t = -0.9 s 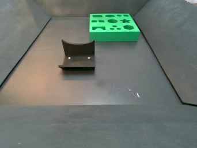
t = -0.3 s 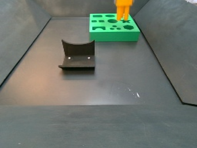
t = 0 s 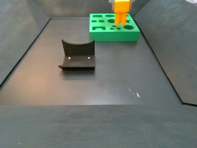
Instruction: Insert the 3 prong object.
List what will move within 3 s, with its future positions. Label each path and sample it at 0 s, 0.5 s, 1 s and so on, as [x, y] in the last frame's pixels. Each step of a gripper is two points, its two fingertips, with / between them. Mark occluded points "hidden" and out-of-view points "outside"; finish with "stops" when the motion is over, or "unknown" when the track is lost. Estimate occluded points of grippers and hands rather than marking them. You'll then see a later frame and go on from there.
orange three-prong peg: [121, 11] [115, 15] [113, 15] [116, 15] [113, 22] [113, 25] [113, 27]
robot gripper: [113, 10]/[131, 10] [106, 13]/[123, 13] [105, 14]/[122, 13] [108, 14]/[125, 13] [105, 22]/[122, 21] [105, 26]/[121, 25] [105, 27]/[121, 27]

